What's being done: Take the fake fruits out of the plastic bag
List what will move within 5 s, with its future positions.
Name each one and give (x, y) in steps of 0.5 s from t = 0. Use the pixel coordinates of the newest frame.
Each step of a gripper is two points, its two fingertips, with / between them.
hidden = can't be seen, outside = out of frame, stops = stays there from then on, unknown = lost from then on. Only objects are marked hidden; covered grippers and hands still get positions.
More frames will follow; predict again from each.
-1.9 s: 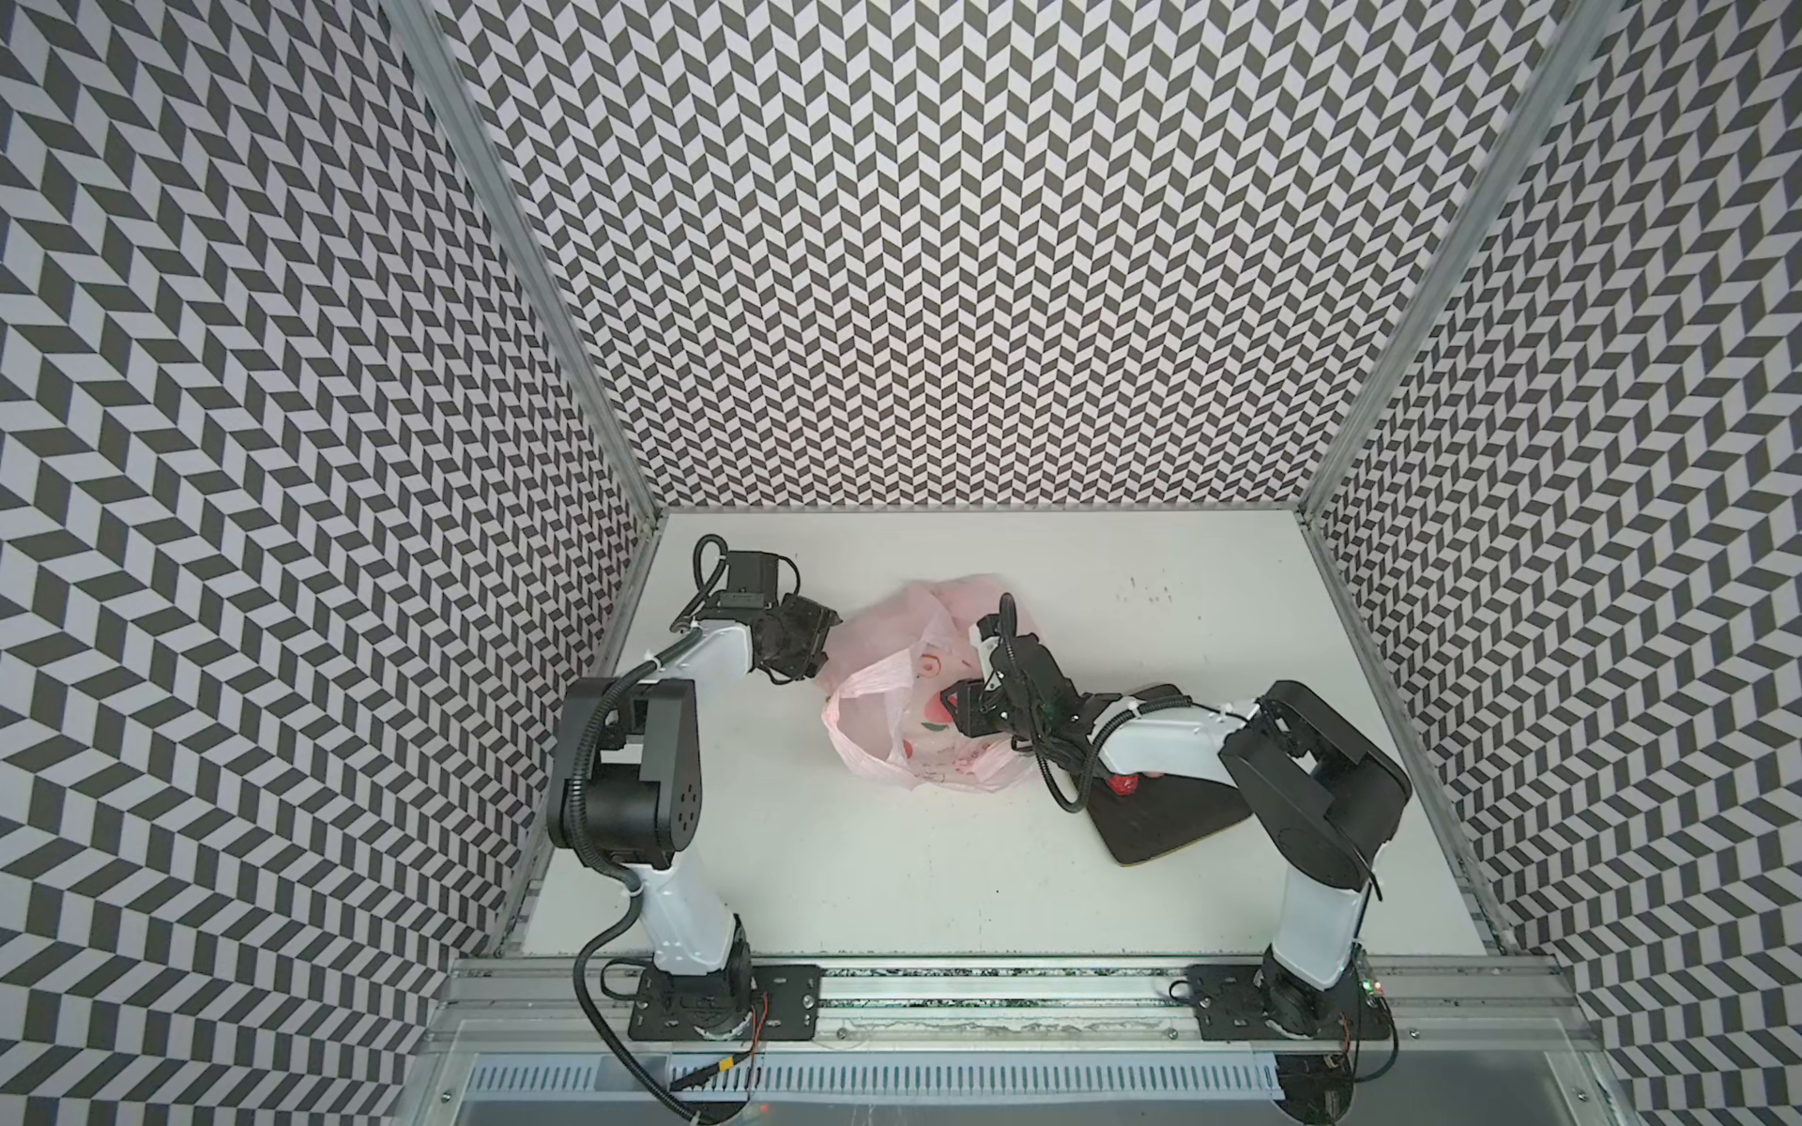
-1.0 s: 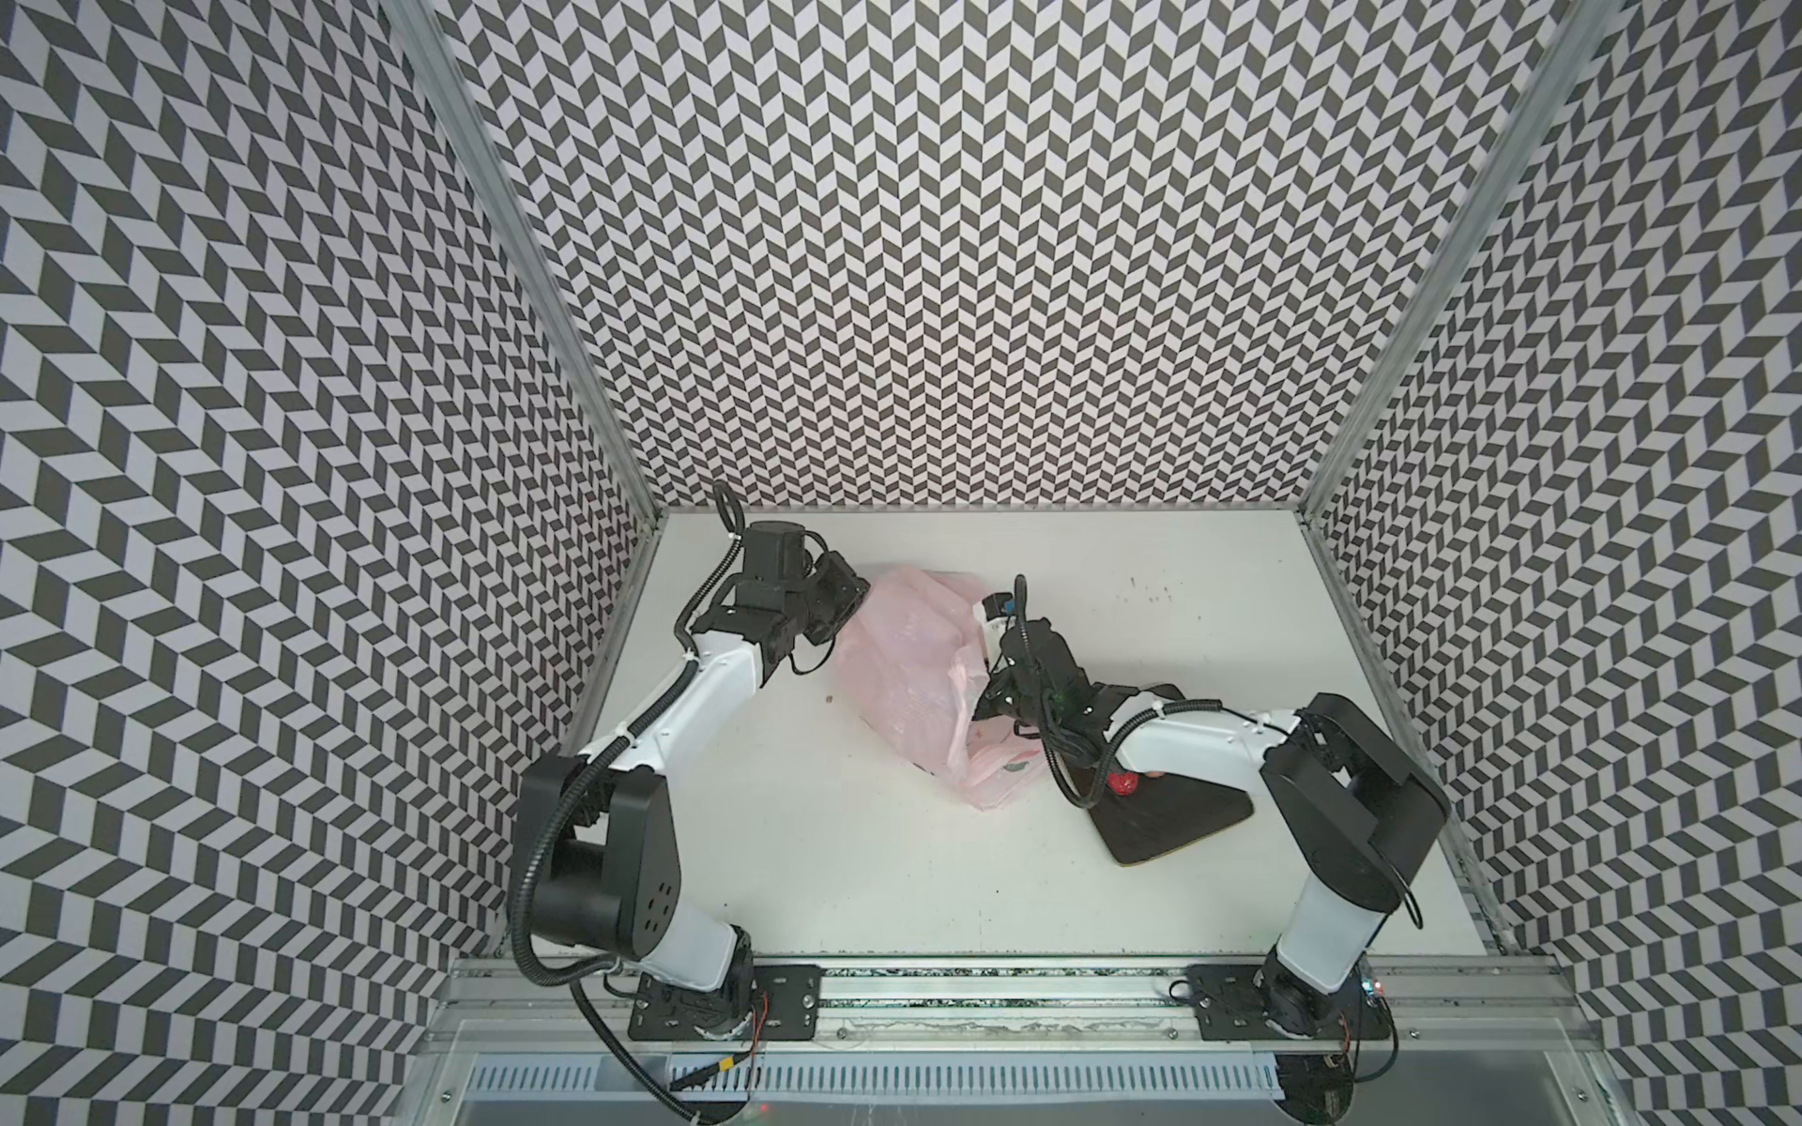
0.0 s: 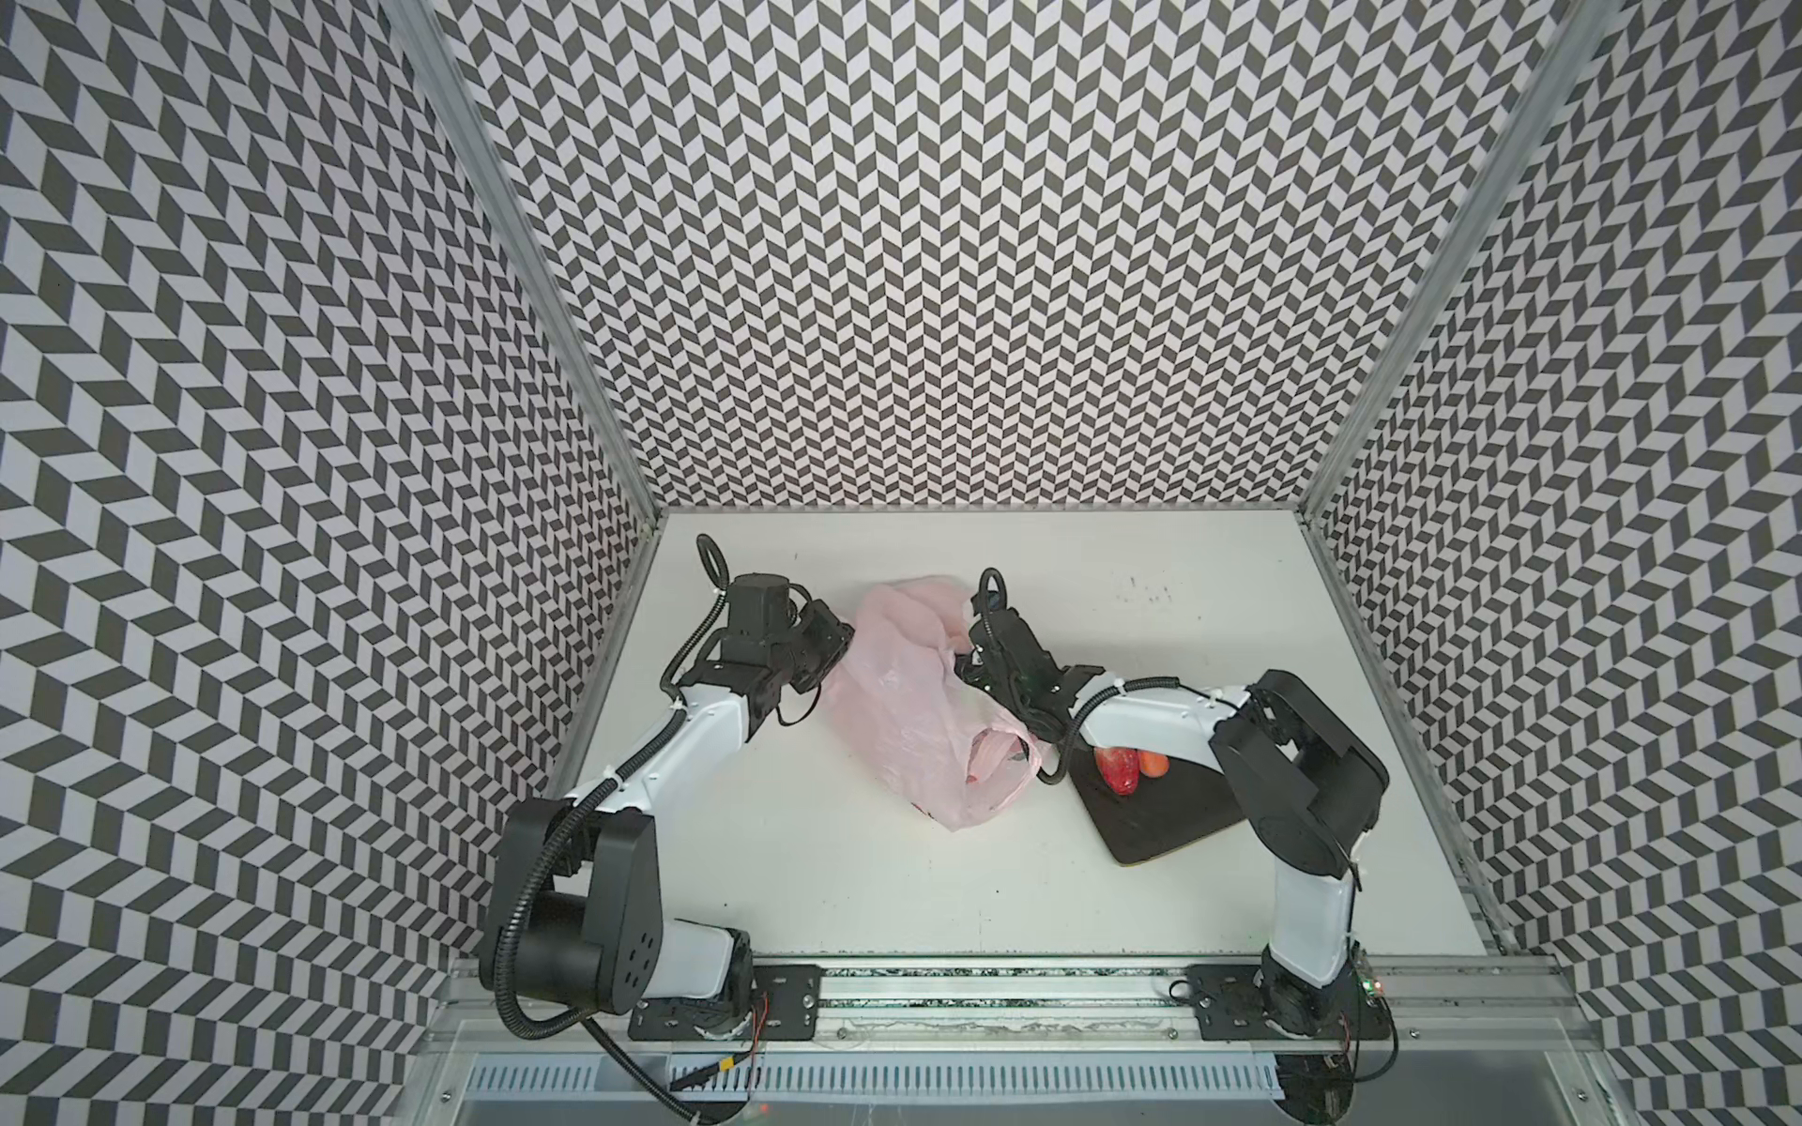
red-yellow fake peach: hidden hidden hidden (960, 701) (1020, 715) (1120, 738) (1198, 763) (1188, 791) stops
robot's right gripper: (932, 669)/(969, 667) (928, 669)/(978, 670) (930, 673)/(974, 674) (938, 676)/(969, 675) (946, 660)/(978, 659) (1048, 685)/(1082, 687) (1208, 731)/(1240, 751) (1181, 759)/(1211, 780) (1179, 749)/(1225, 785) (1182, 680)/(1214, 698) (1022, 683)/(1047, 679)

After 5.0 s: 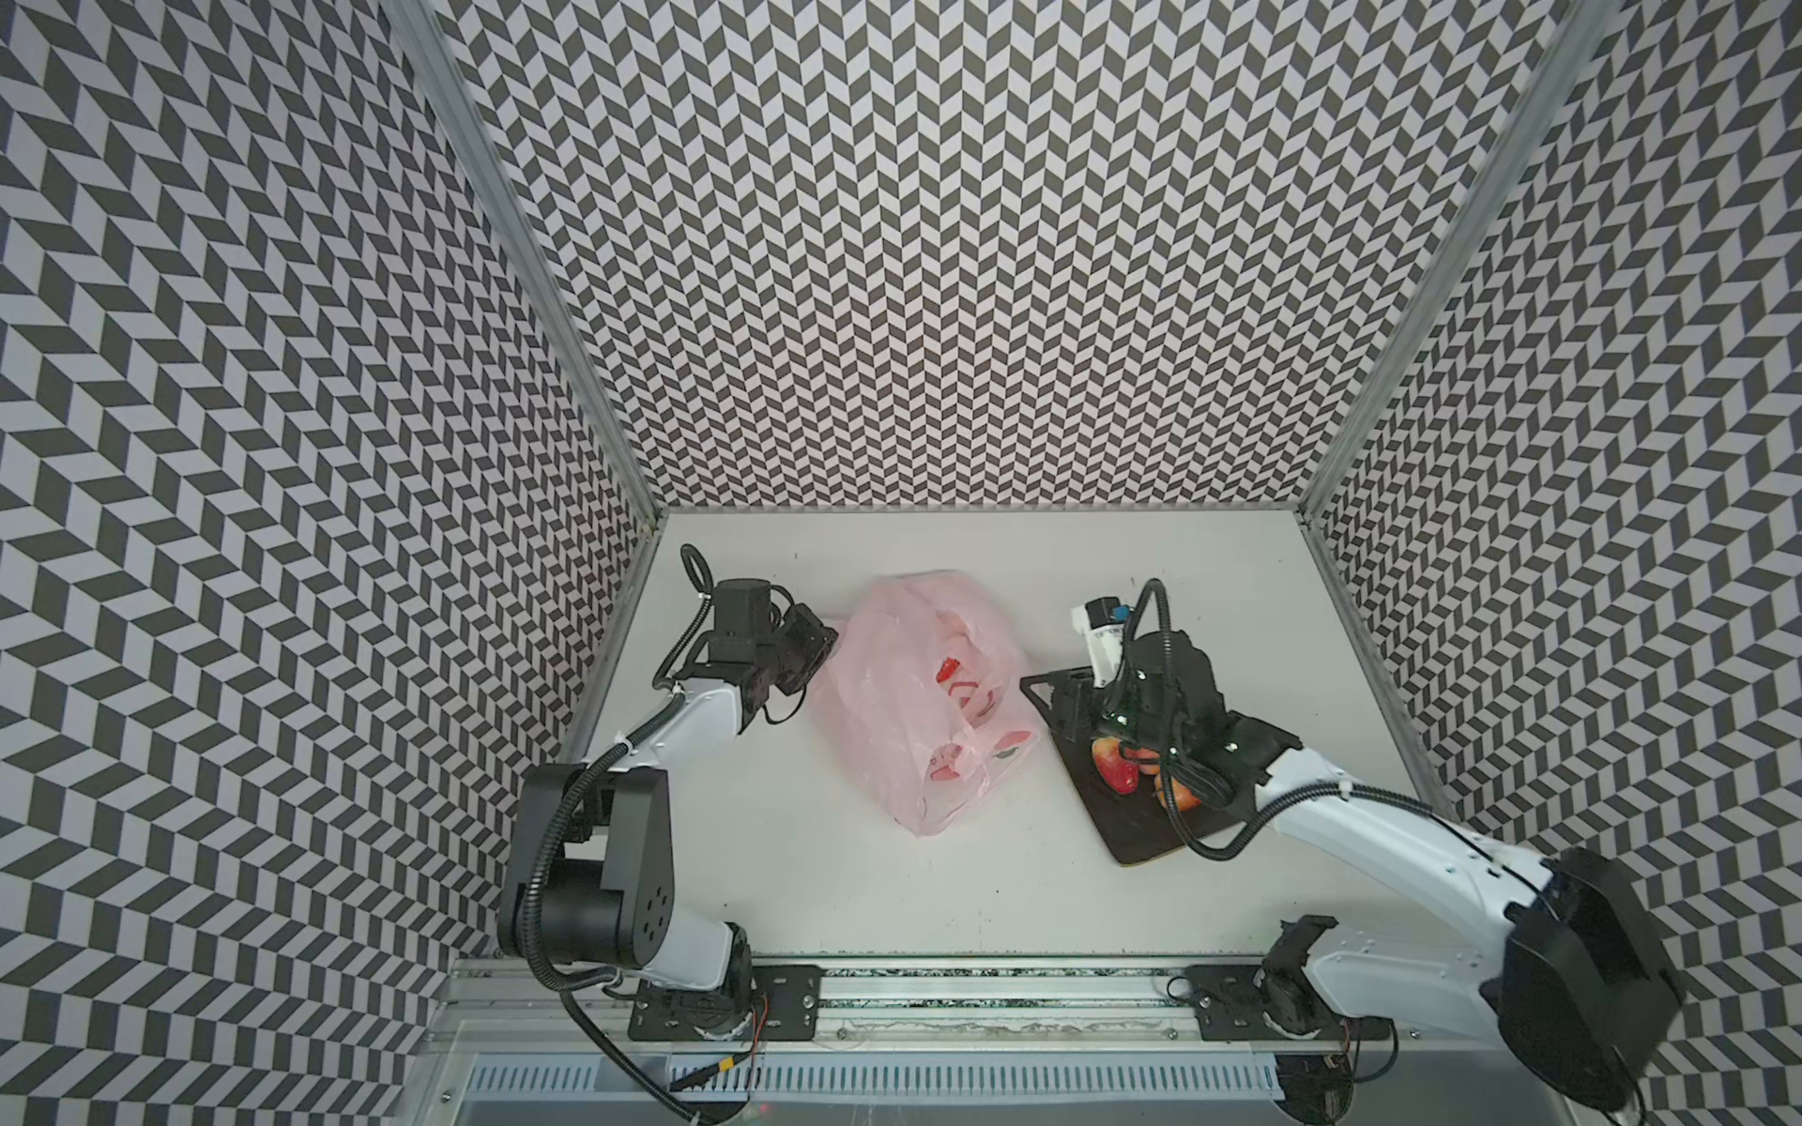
pink plastic bag: (921, 692) (918, 701) (929, 700) (943, 691) (948, 681) (944, 696) (930, 705) (923, 713) (919, 722) stops
large red-orange fake strawberry: hidden hidden hidden hidden hidden hidden (952, 653) (949, 669) (946, 688) stops
robot's left gripper: (837, 633)/(837, 633) (845, 641)/(846, 641) (866, 657)/(867, 656) (884, 668)/(884, 668) (889, 670)/(890, 669) (882, 667)/(883, 666) (851, 653)/(852, 653) stops
robot's right gripper: (1022, 683)/(1046, 679) (962, 697)/(985, 696) (941, 660)/(977, 663) (927, 642)/(973, 645) (923, 640)/(959, 641) (932, 653)/(961, 652) (945, 666)/(974, 662) (940, 712)/(964, 703) (940, 717)/(964, 701) (931, 721)/(966, 692) (931, 706)/(954, 686)

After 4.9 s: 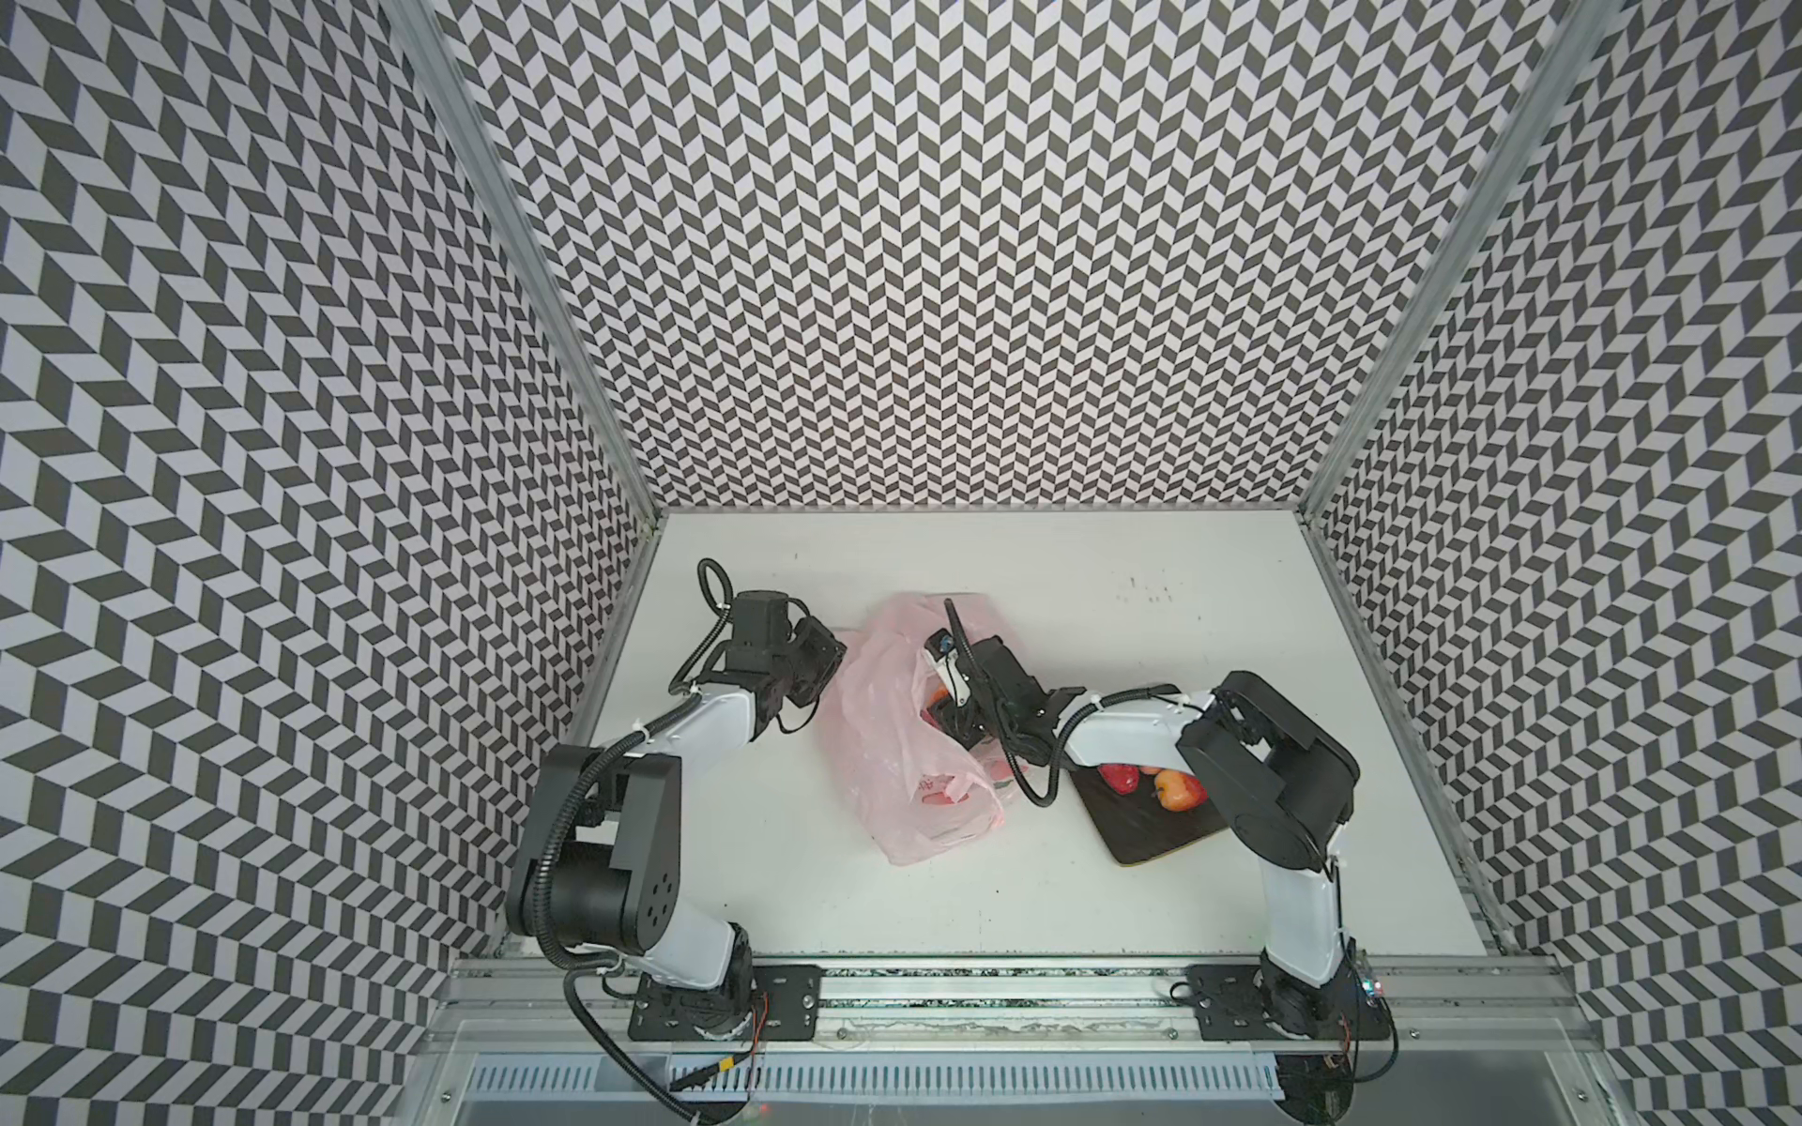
pink plastic bag: (912, 726) (909, 732) (888, 741) (882, 751) (907, 758) (937, 762) (907, 746) stops
large red-orange fake strawberry: (943, 701) (946, 684) (965, 707) (1002, 730) (1033, 740) hidden hidden hidden (1137, 825) stops
robot's left gripper: (846, 647)/(847, 646) (841, 647)/(842, 647) (822, 641)/(823, 640) (802, 637)/(803, 636) (801, 642)/(801, 641) (863, 660)/(864, 659) (782, 639)/(783, 639) (782, 647)/(783, 646) stops
robot's right gripper: (931, 709)/(957, 688) (930, 695)/(953, 675) (930, 736)/(947, 715) (988, 732)/(1010, 711) (1036, 737)/(1063, 723) (1088, 761)/(1118, 754) (1091, 770)/(1122, 763) (1102, 785)/(1137, 781) (1102, 788)/(1153, 787) (1092, 738)/(1142, 735) (1039, 725)/(1081, 706)

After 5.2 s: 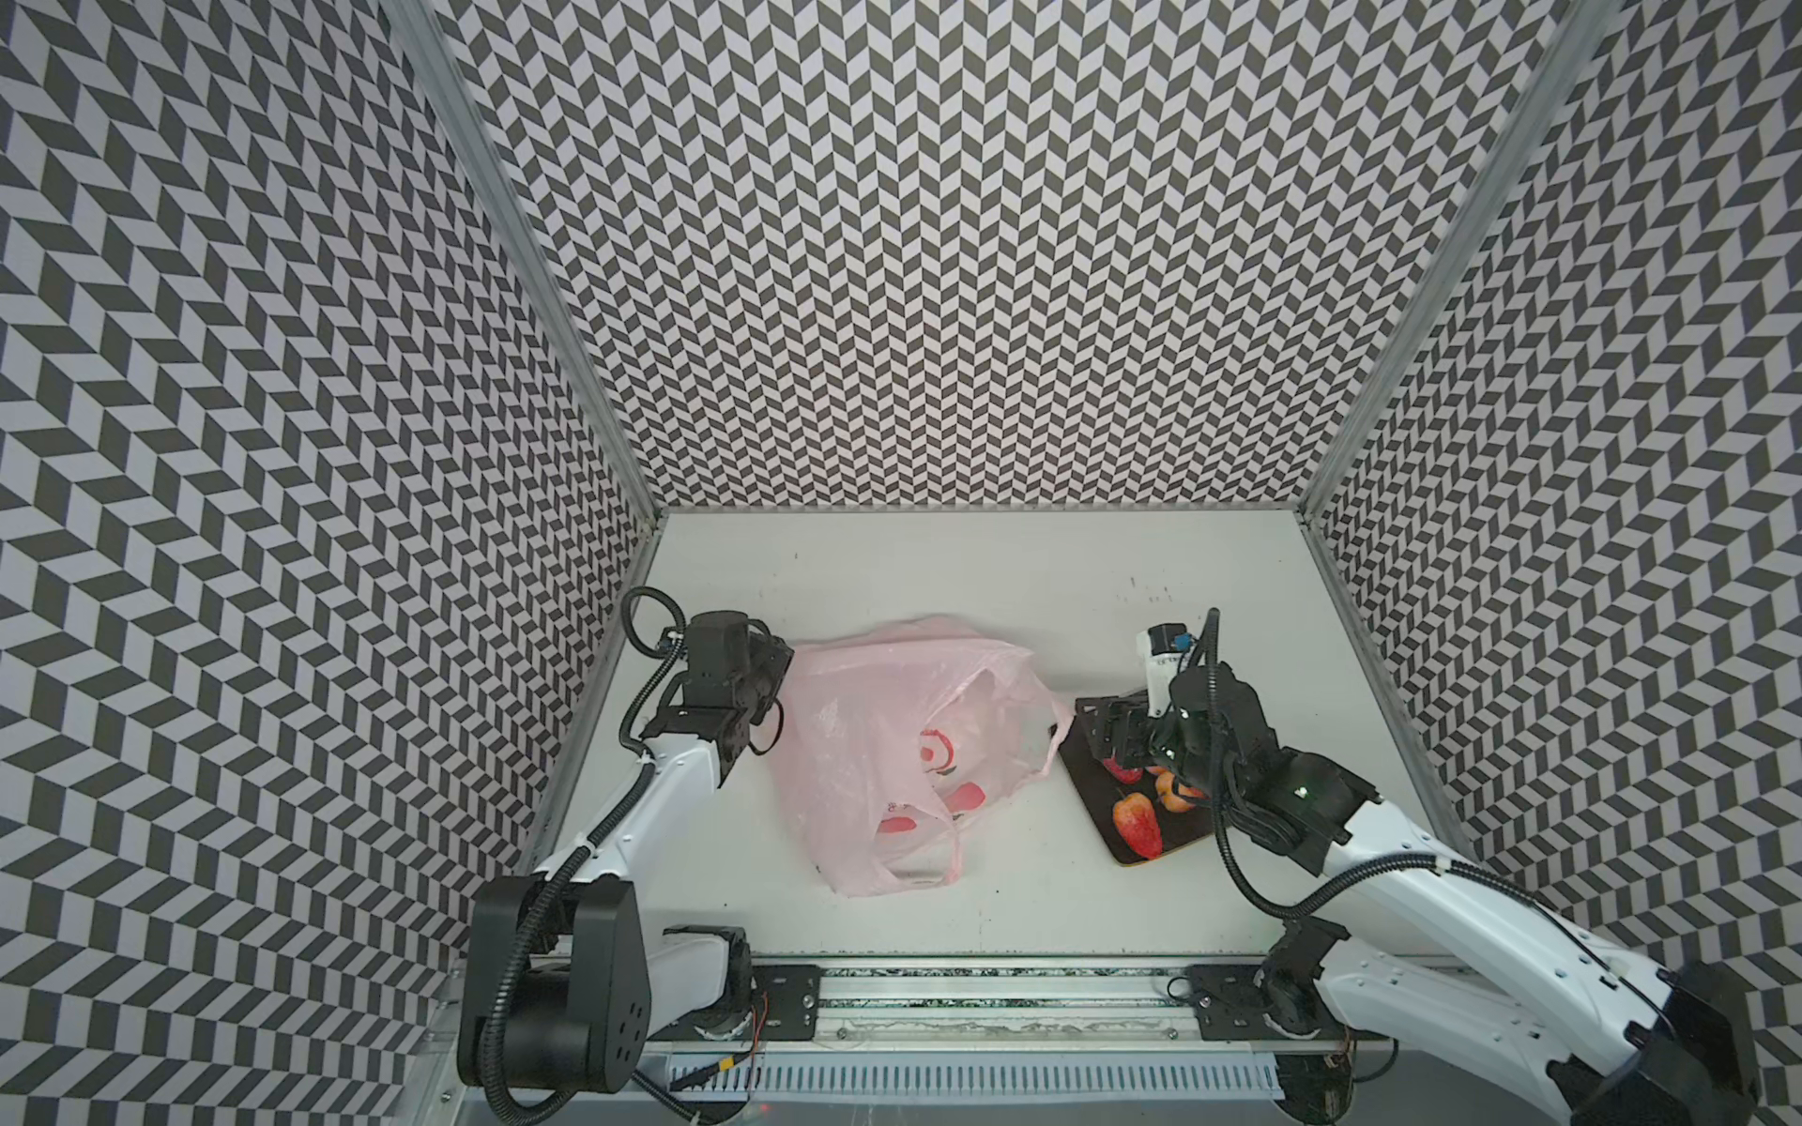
pink plastic bag: (909, 746) (904, 746) (904, 746) (904, 743) (903, 735) (902, 726) (901, 718) (881, 679) (887, 662) (905, 673) (903, 668)
robot's left gripper: (768, 665)/(779, 638) (733, 568)/(783, 532) (832, 563)/(906, 575) (958, 728)/(988, 805) (958, 832)/(959, 915) (939, 842)/(938, 881) (949, 786)/(949, 787) (781, 632)/(783, 632) (784, 624)/(785, 624) (849, 666)/(850, 666) (835, 652)/(836, 651)
robot's right gripper: (1080, 702)/(1133, 699) (1099, 693)/(1149, 690) (1026, 724)/(1049, 720) (1023, 698)/(1031, 696) (1028, 710)/(1036, 708) (1033, 705)/(1041, 703) (1031, 704)/(1037, 703) (991, 629)/(997, 629) (980, 598)/(985, 597) (1003, 645)/(1041, 637) (1018, 616)/(1053, 597)

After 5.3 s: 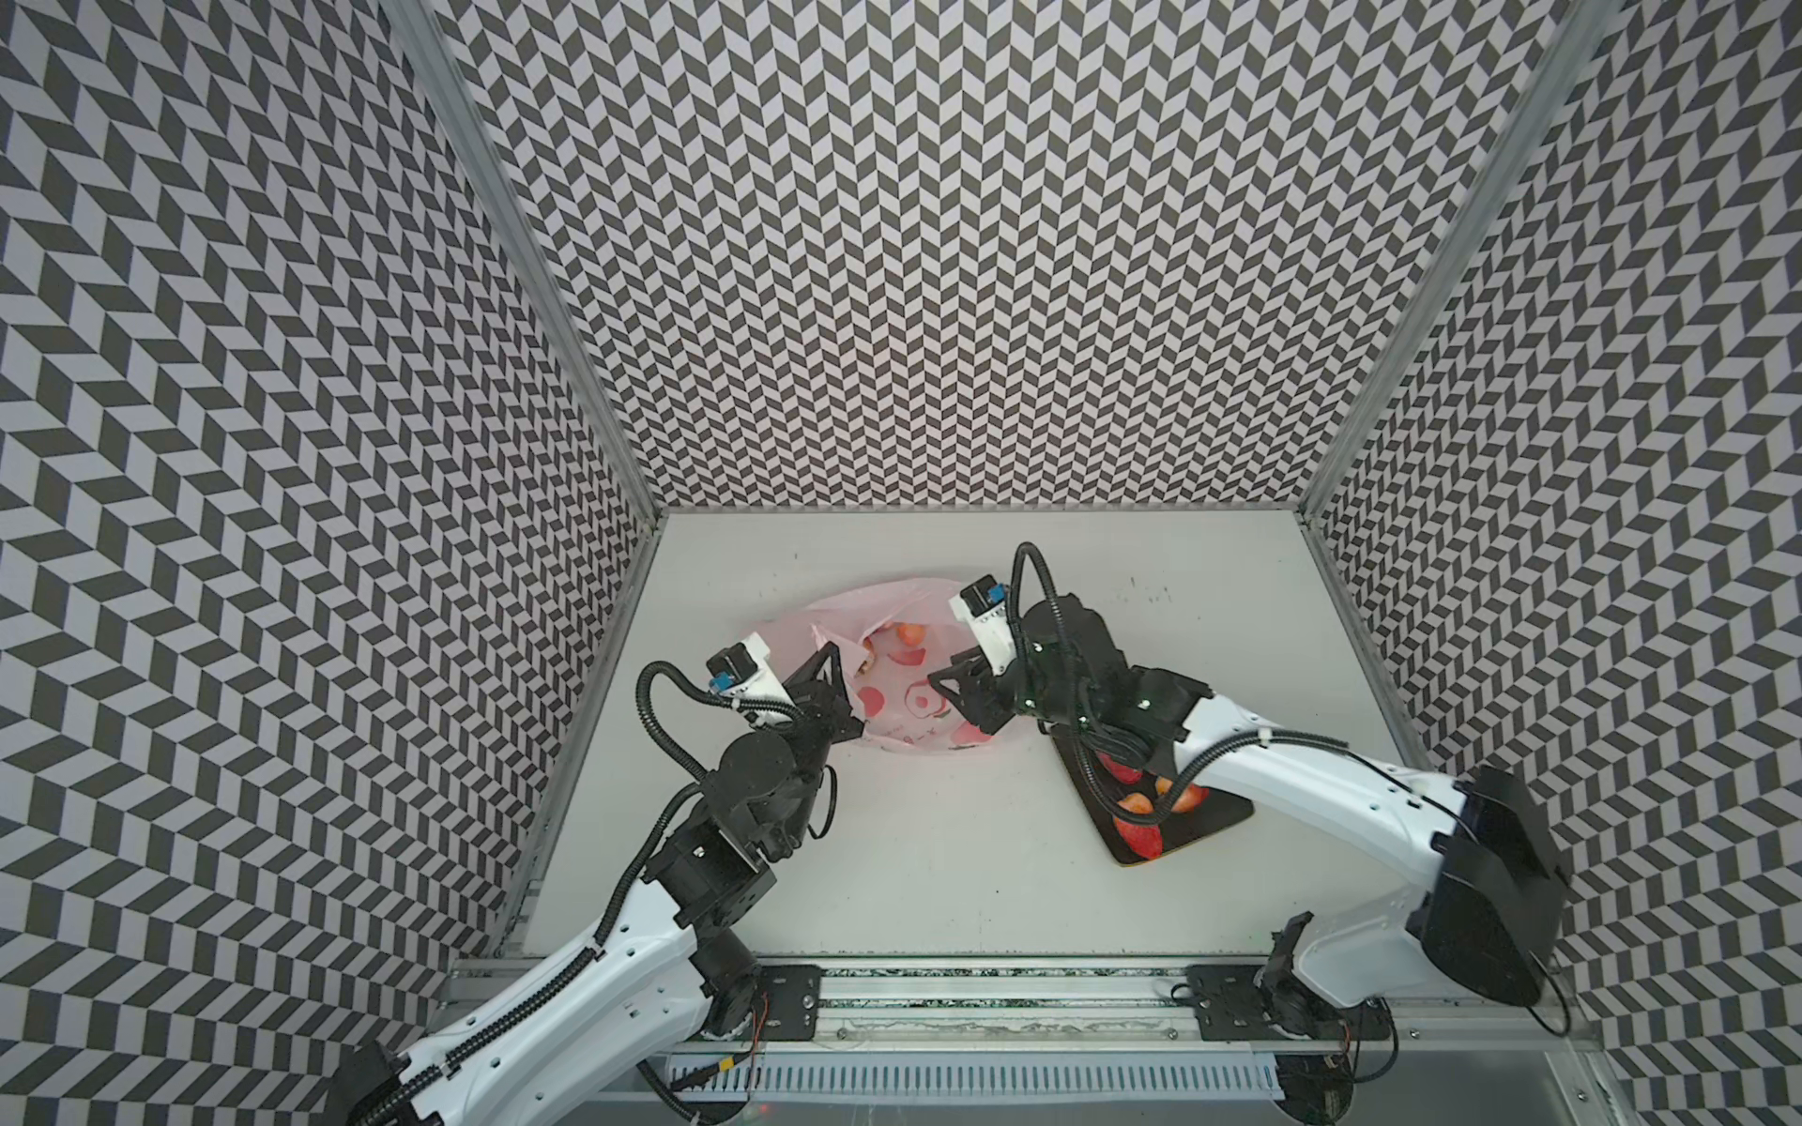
pink plastic bag: (901, 664) (899, 662) (886, 664) (866, 662) (853, 666) (845, 671) (847, 673) (848, 674) (850, 678) (846, 684) (841, 690)
robot's left gripper: (833, 646)/(834, 645) (831, 657)/(831, 656) (850, 671)/(851, 671) (858, 675)/(859, 674) (843, 680)/(844, 679) (806, 701)/(806, 700) (806, 703)/(807, 702) (806, 702)/(807, 701) (789, 718)/(790, 717) (788, 740)/(789, 739) (800, 716)/(801, 715)
robot's right gripper: (932, 676)/(952, 661) (878, 673)/(912, 669) (851, 649)/(894, 653) (818, 643)/(865, 640) (812, 636)/(838, 630) (848, 648)/(861, 644) (872, 665)/(883, 659) (865, 688)/(876, 678) (860, 712)/(882, 695) (851, 727)/(882, 704) (780, 715)/(825, 681)

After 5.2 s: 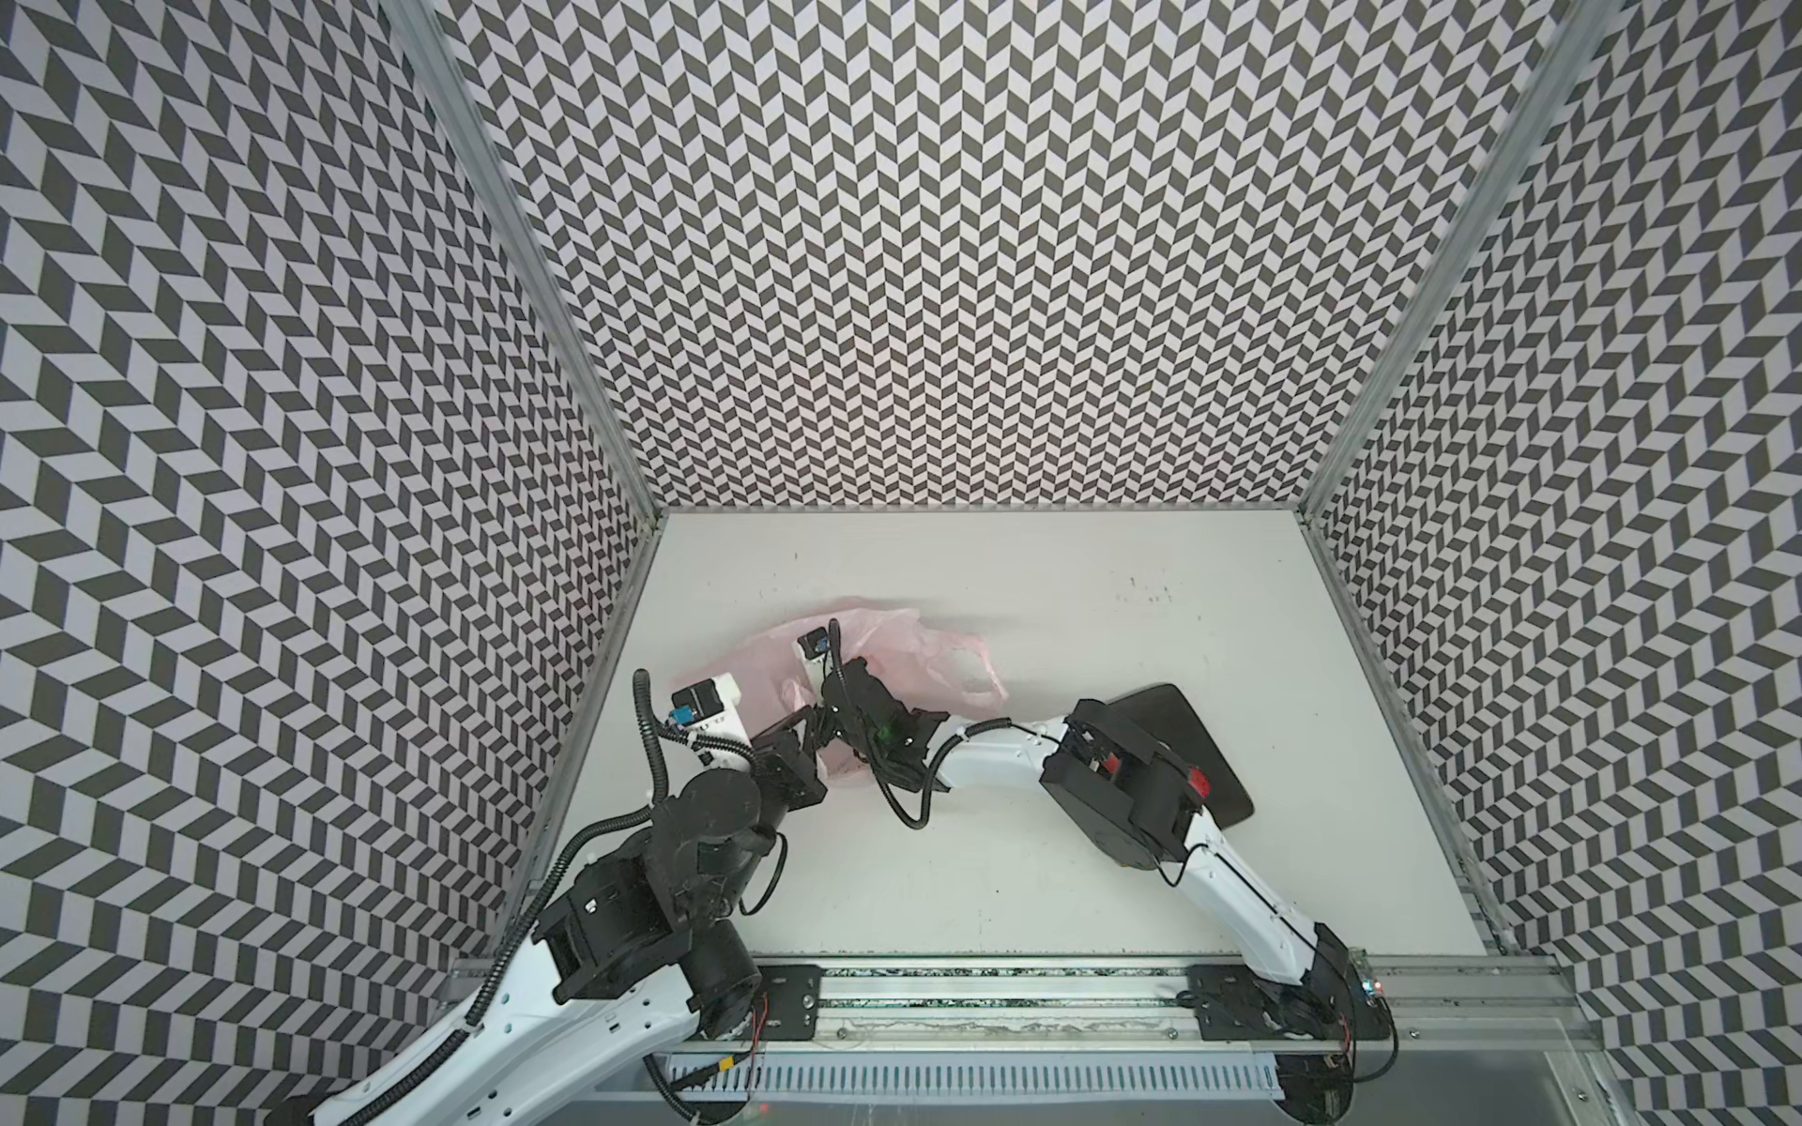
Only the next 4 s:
pink plastic bag: (839, 692) (813, 700) (802, 707) (814, 716) (811, 718) (816, 721) (823, 725) stops
robot's left gripper: (813, 712)/(814, 712) (838, 706)/(839, 705) (825, 704)/(826, 703) (818, 716)/(818, 715) (815, 723)/(818, 722) (789, 678)/(860, 656) (675, 661)/(732, 604) (659, 784)/(682, 707) (690, 723)/(690, 722)
robot's right gripper: (769, 698)/(824, 666) (744, 674)/(798, 653) (782, 680)/(803, 670) (829, 684)/(846, 675) (858, 686)/(874, 673) (846, 722)/(864, 706) stops

